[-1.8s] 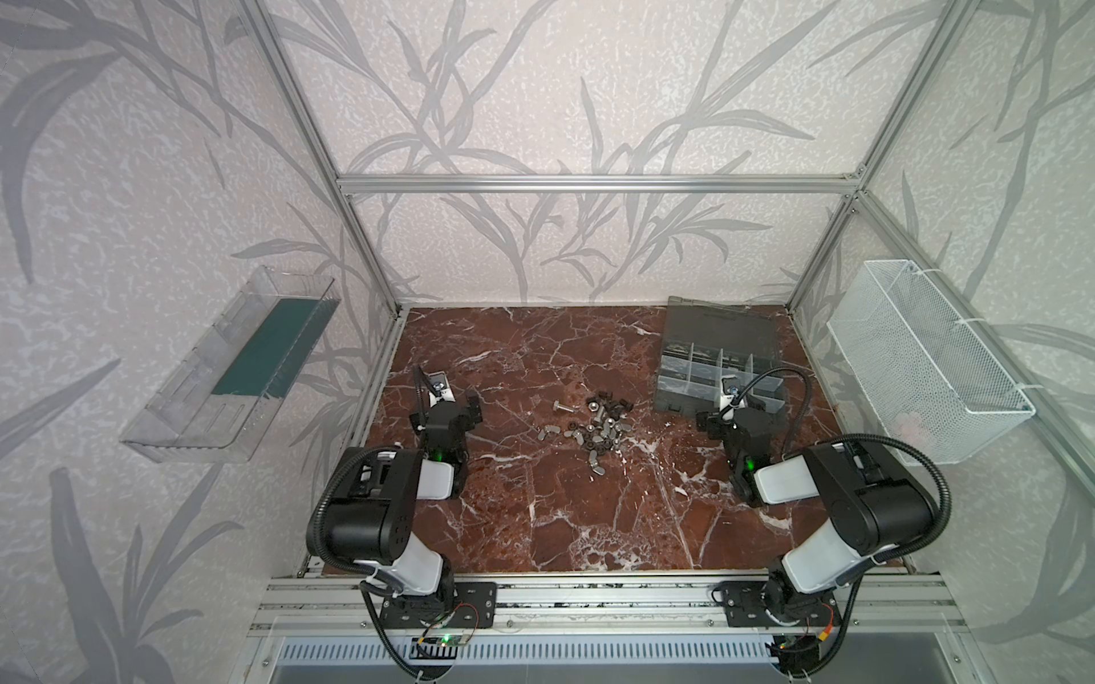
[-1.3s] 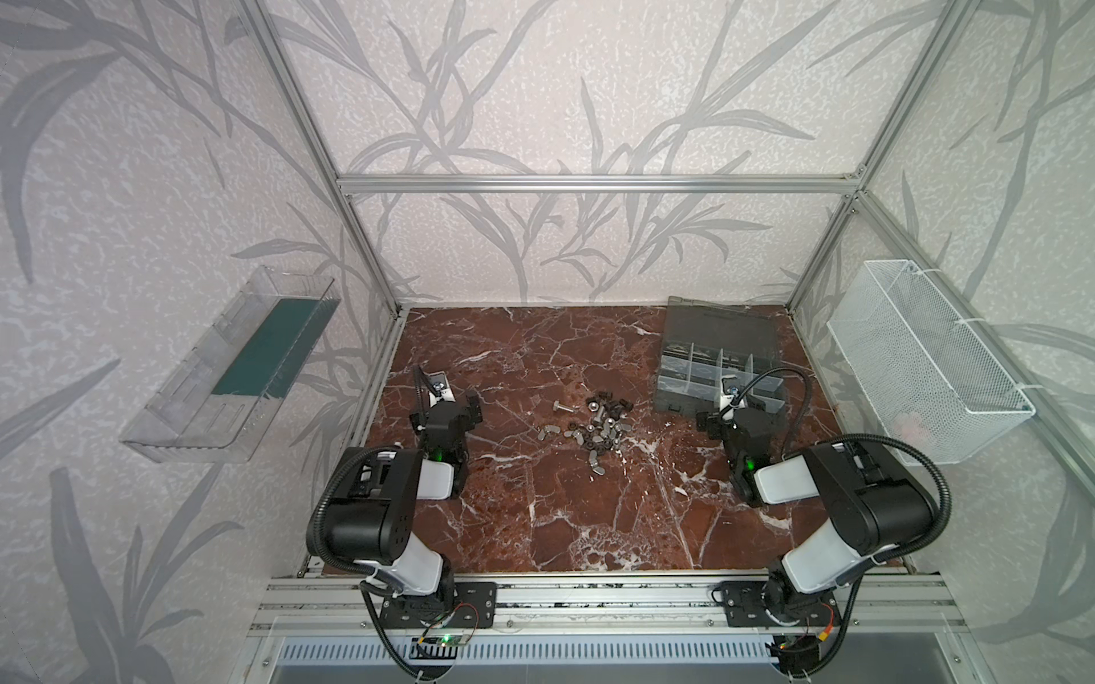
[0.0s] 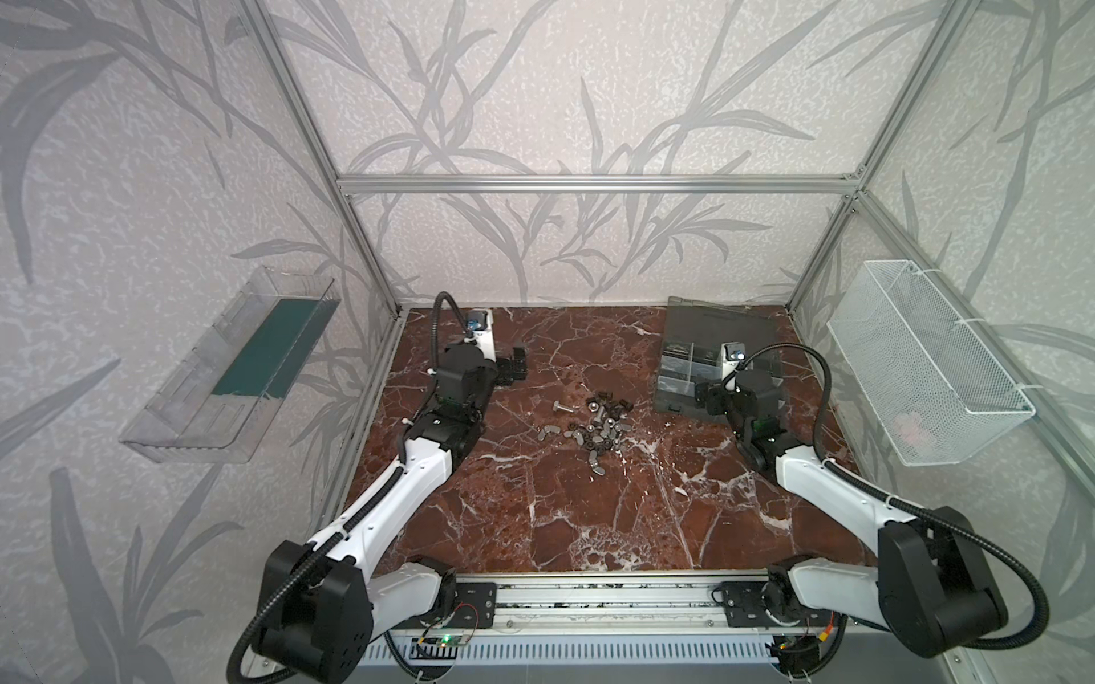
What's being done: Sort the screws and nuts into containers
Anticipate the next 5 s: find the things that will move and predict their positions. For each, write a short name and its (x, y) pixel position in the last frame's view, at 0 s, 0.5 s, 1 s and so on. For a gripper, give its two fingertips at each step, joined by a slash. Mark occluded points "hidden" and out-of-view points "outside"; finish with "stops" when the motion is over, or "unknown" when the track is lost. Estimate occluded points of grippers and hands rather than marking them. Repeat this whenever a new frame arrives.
grey compartment box with open lid: (719, 359) (719, 359) (719, 359) (719, 359) (720, 361) (722, 374) (722, 392) (716, 386) (708, 383) (697, 380) (685, 380)
black bolt: (623, 405) (623, 405) (623, 405) (623, 405) (623, 405) (623, 405) (623, 405) (623, 405) (621, 405) (613, 405) (599, 403)
robot's left gripper: (475, 336)/(520, 339) (521, 341)/(566, 350) (525, 356)/(568, 363) (533, 358)/(575, 367) (536, 360)/(578, 370) (536, 360)/(578, 371) (536, 360)/(578, 371) (535, 360)/(578, 371) (534, 360)/(577, 370) stops
robot's right gripper: (699, 376)/(742, 372) (675, 401)/(708, 388) (657, 393)/(684, 386) (667, 415)/(691, 404) (670, 411)/(681, 404) (654, 403)/(660, 399) (639, 388)/(643, 386) (627, 372)/(630, 371) (618, 367)/(620, 367) (608, 367)/(611, 367) (587, 370)/(590, 370)

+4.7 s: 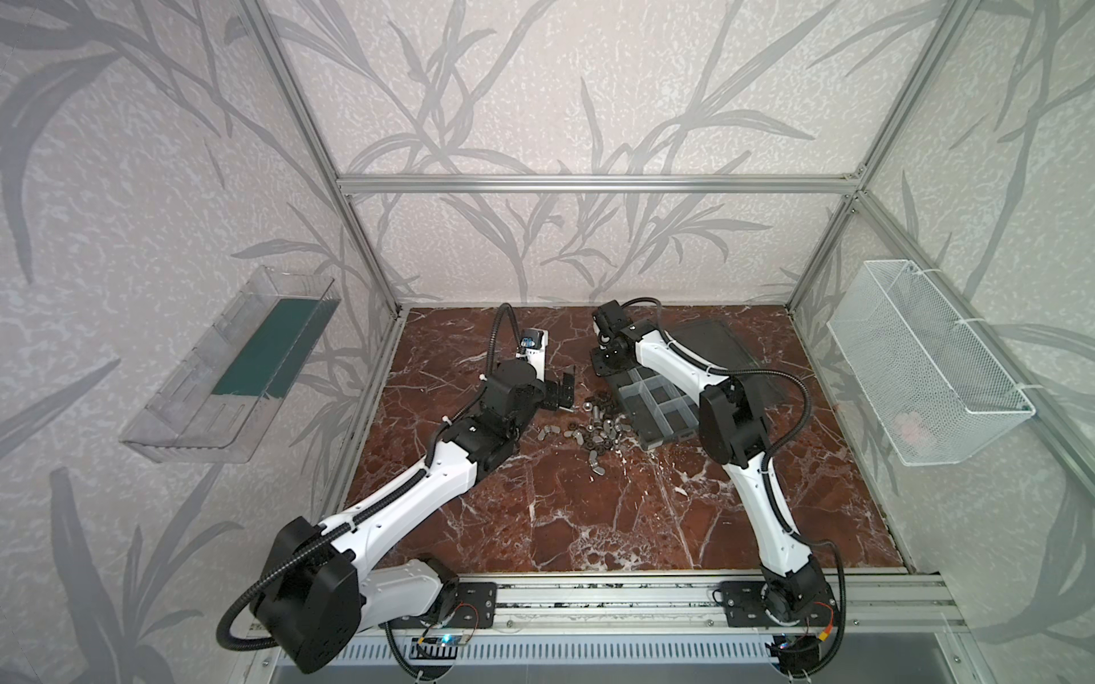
black bolt: (600, 400) (583, 398) (575, 397) stops
black bolt: (609, 405) (592, 402) (583, 400) stops
black bolt: (609, 412) (592, 412) (583, 411) stops
robot's left gripper: (531, 358)/(574, 368) (518, 356)/(563, 363) (510, 355)/(555, 359) (514, 356)/(559, 361) (513, 363)/(557, 367) (509, 362)/(552, 365) (506, 368)/(549, 370) (477, 369)/(518, 356) (478, 402)/(509, 379) (493, 389)/(520, 366) (495, 390)/(521, 366)
robot's right gripper: (598, 369)/(601, 368) (581, 370)/(584, 370) (574, 371)/(576, 370) (596, 371)/(599, 370) (600, 374)/(603, 373) (591, 379)/(595, 378) (581, 376)/(613, 364) (587, 375)/(619, 360) (563, 392)/(581, 380) (558, 394)/(569, 386) (559, 398)/(569, 392)

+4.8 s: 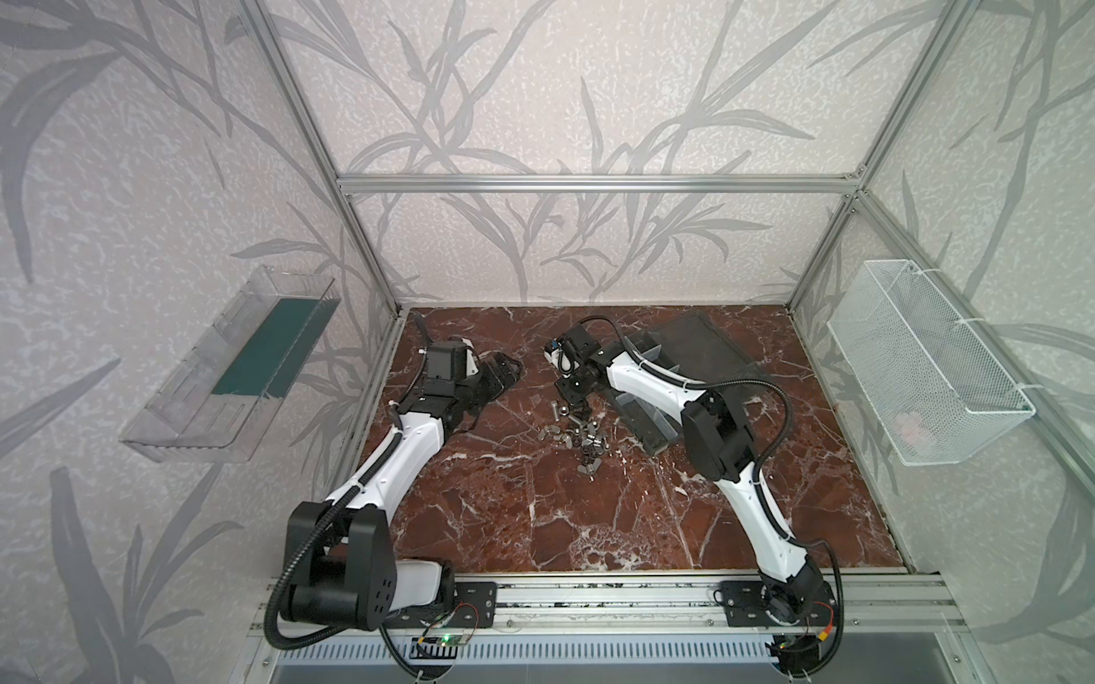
black bolt: (573, 397) (573, 397) (573, 397) (580, 374) (618, 364) (613, 372) (604, 372) stops
robot's left gripper: (494, 389)/(520, 365) (496, 389)/(521, 364) (498, 389)/(523, 364) (507, 384)/(529, 360) (525, 388)/(548, 367) (530, 393)/(553, 372) (533, 399)/(558, 378) (530, 395)/(566, 383) (545, 383)/(579, 376) (561, 395)/(586, 389) (569, 401)/(589, 396)
robot's right gripper: (559, 397)/(569, 390) (562, 401)/(572, 394) (565, 398)/(571, 394) (572, 372)/(578, 368) (612, 369)/(618, 366) (608, 378)/(614, 375) (604, 374)/(615, 370) (619, 368)/(639, 361) (619, 390)/(654, 376) stops

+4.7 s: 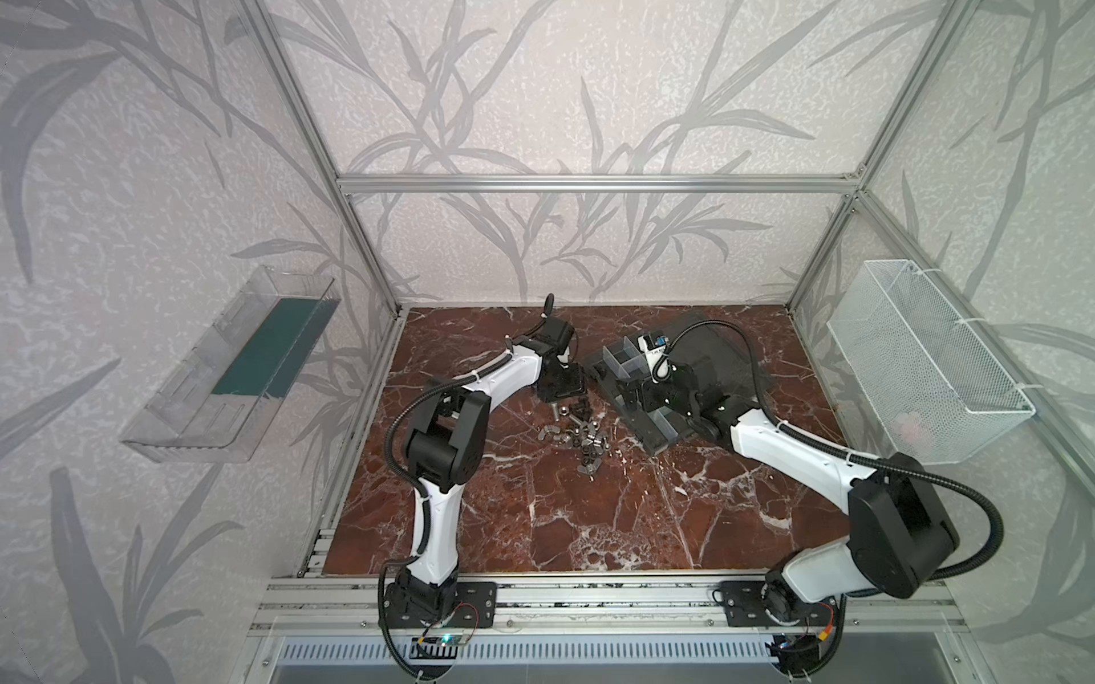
black bolt: (582, 400) (582, 400) (582, 400) (582, 400) (582, 399) (582, 394) (583, 385) (595, 366) (602, 374) stops
robot's left gripper: (565, 397)/(587, 391) (570, 403)/(589, 399) (578, 397)/(596, 395) (575, 398)/(590, 399) (576, 398)/(587, 398) (578, 396)/(585, 396) (578, 385)/(585, 385) (598, 358)/(605, 358) (604, 376)/(612, 376) (609, 374)/(618, 373) (606, 369)/(623, 368)

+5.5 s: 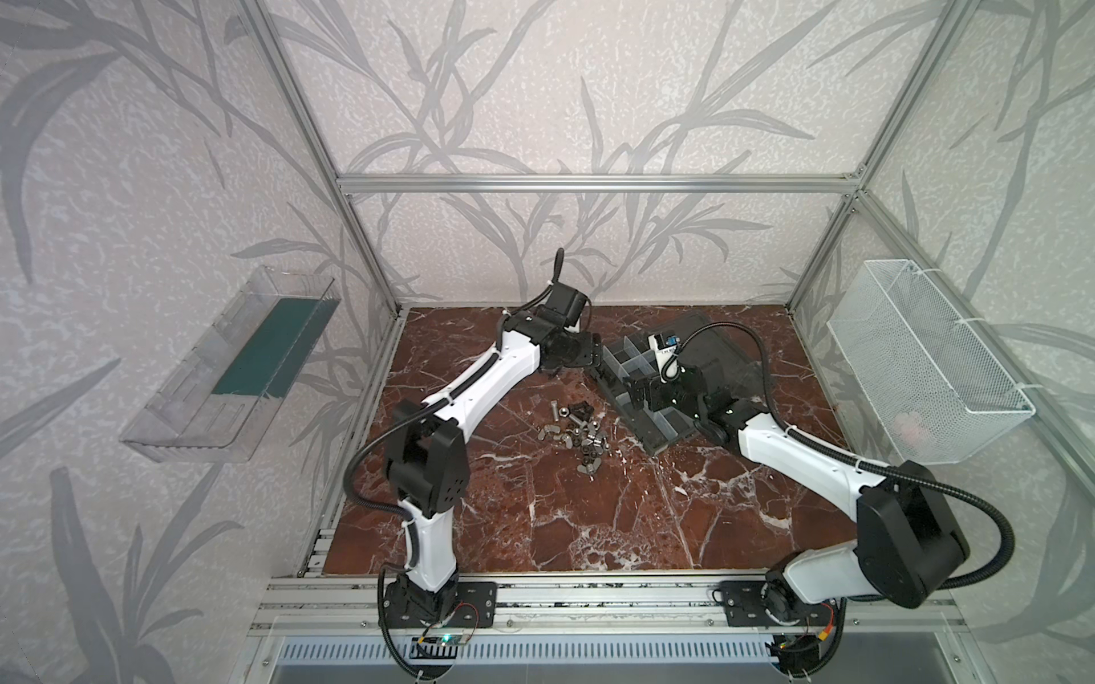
black bolt: (582, 410) (582, 410) (582, 410) (582, 410) (582, 410) (582, 410) (582, 408) (589, 393) (603, 375) (614, 367) (609, 374)
robot's left gripper: (568, 357)/(599, 355) (498, 403)/(539, 393) (493, 401)/(530, 388) (501, 395)/(537, 382) (506, 393)/(540, 379) stops
robot's right gripper: (623, 381)/(658, 369) (584, 385)/(612, 371) (572, 401)/(589, 391) (580, 406)/(592, 399) (580, 410)/(591, 403) (579, 409)/(588, 404) (579, 405)/(582, 403) (585, 403)/(588, 401) (599, 362)/(602, 361) (608, 364)/(613, 363) (607, 373)/(614, 371)

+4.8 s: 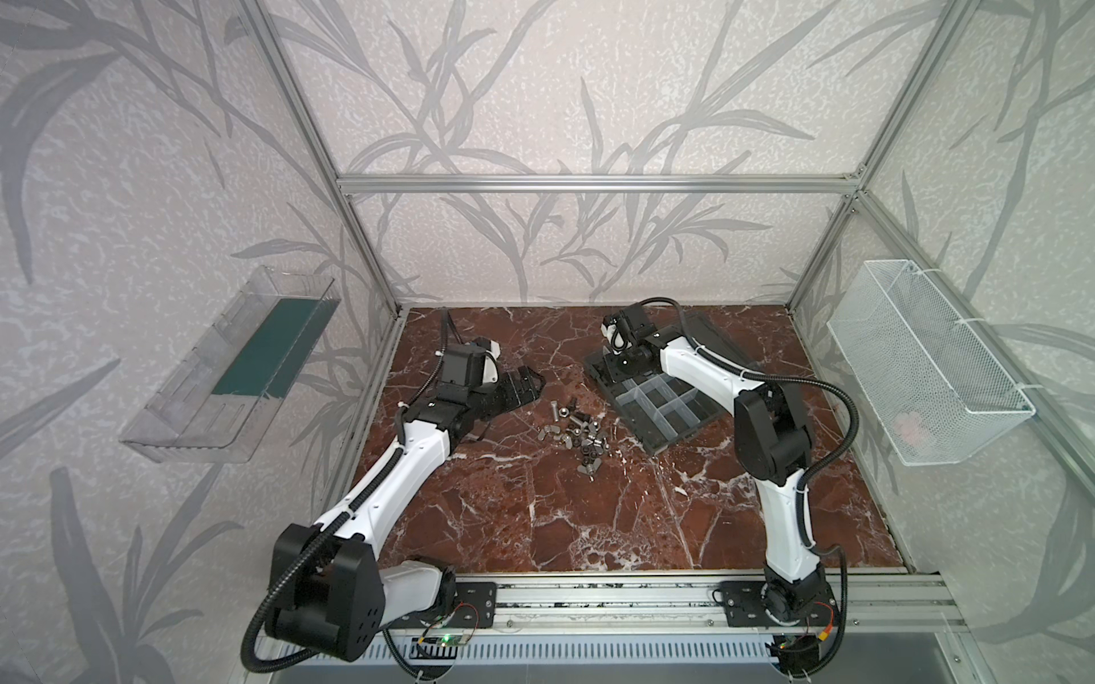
robot's left gripper: (512, 396)/(543, 380) (512, 395)/(543, 379) (511, 402)/(544, 387) (522, 392)/(560, 389) (525, 386)/(563, 389) (541, 370)/(576, 375) (555, 385)/(583, 390) (564, 396)/(584, 401) (566, 396)/(580, 400) stops
robot's right gripper: (607, 372)/(614, 370) (605, 374)/(614, 371) (604, 365)/(616, 361) (621, 361)/(639, 356) (617, 379)/(637, 374) (608, 397)/(640, 389) (599, 413)/(633, 401) (607, 417)/(642, 406) stops

